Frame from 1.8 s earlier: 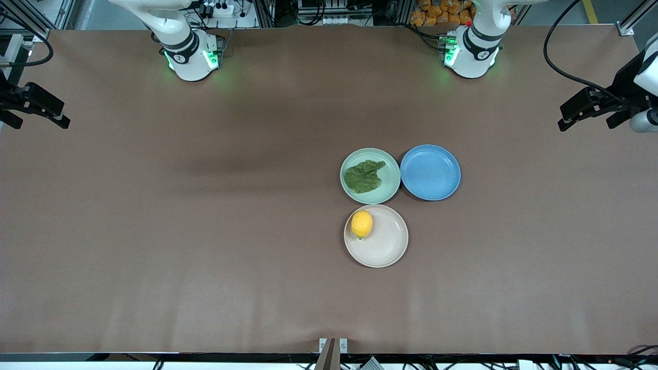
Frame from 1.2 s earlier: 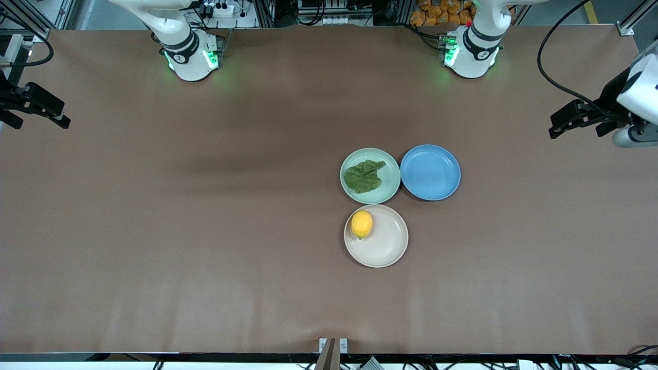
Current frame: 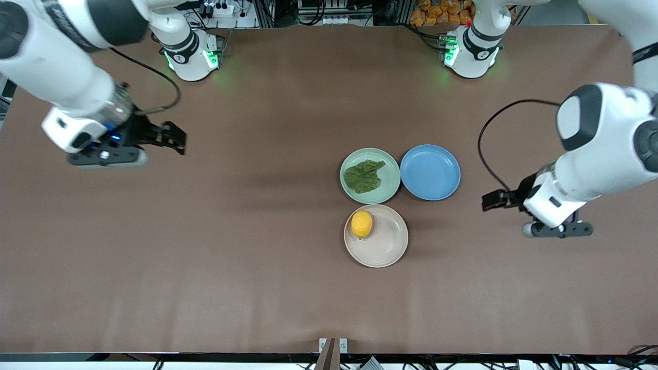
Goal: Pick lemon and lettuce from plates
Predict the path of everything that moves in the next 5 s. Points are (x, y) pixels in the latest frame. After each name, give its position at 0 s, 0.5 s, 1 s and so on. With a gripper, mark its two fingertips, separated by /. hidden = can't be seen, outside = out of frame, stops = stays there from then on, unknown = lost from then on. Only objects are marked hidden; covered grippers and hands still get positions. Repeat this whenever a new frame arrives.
green lettuce leaf: (363, 176) (363, 176) (363, 176) (363, 177) (361, 176) (359, 179) (352, 180) (344, 181) (289, 174) (196, 190) (135, 211)
robot's left gripper: (484, 208)/(518, 208) (435, 231)/(466, 234) (396, 237)/(424, 240) (374, 231)/(401, 235) (382, 235)/(409, 239) (386, 238)/(413, 241) (386, 239)/(413, 241) (377, 233)/(404, 237) (363, 223)/(389, 228) (347, 219)/(372, 222) (348, 225)/(374, 228)
robot's right gripper: (144, 154)/(182, 151) (254, 159)/(287, 164) (324, 160)/(351, 165) (347, 160)/(370, 167) (359, 159)/(379, 166) (364, 166)/(374, 169) (367, 176)/(368, 176) (359, 173)/(359, 173) (308, 156)/(309, 156) (197, 176)/(198, 176) (86, 199)/(87, 200)

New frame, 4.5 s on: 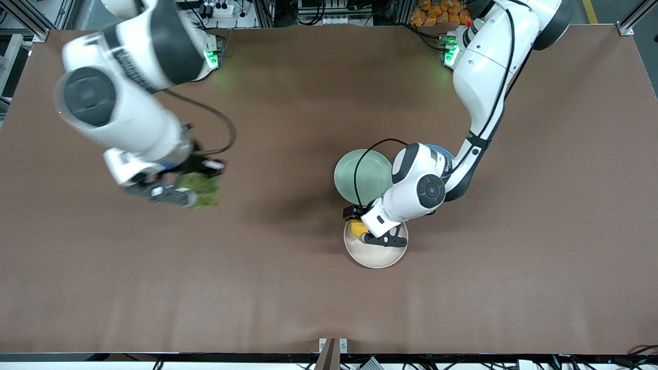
yellow lemon: (362, 224) (361, 225) (361, 226) (367, 232) (374, 238) (402, 241) (462, 237) (525, 225) (542, 216) (556, 221) hidden
green lettuce leaf: (199, 189) (139, 209) (80, 229) (106, 236) (133, 243) (148, 247) stops
robot's left gripper: (346, 218)/(372, 222) (348, 225)/(374, 228) (347, 224)/(372, 227) (349, 225)/(365, 227) (356, 235)/(372, 235) (394, 244)/(410, 243) (453, 242)/(470, 241) (521, 226)/(538, 228) (540, 215)/(557, 219) (531, 219)/(558, 224) (521, 231)/(550, 234)
robot's right gripper: (205, 174)/(206, 174) (91, 198)/(92, 198) (83, 215)/(84, 215) (137, 236)/(138, 236) (150, 232)/(154, 233) (96, 237)/(121, 242) (26, 211)/(60, 216) (2, 176)/(42, 180) (5, 162)/(47, 163) stops

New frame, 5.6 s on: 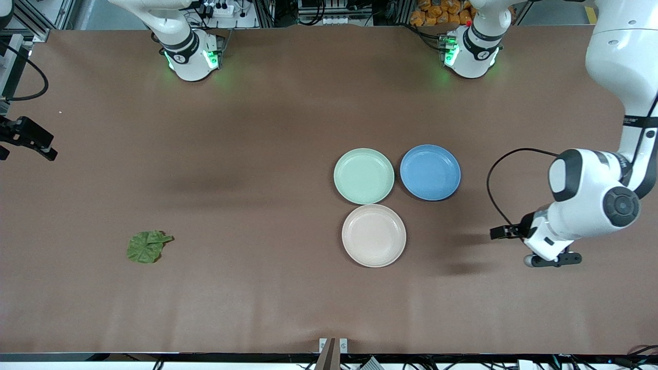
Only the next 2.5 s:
robot's left gripper: (492, 237)/(520, 234) (482, 232)/(510, 228) (502, 208)/(535, 205) (538, 192)/(577, 188) (542, 150)/(585, 150) (545, 142)/(588, 142)
robot's right gripper: (8, 156)/(53, 157) (12, 153)/(56, 153) (1, 141)/(47, 141) (16, 139)/(59, 139) (24, 140)/(65, 139) (26, 140)/(67, 138)

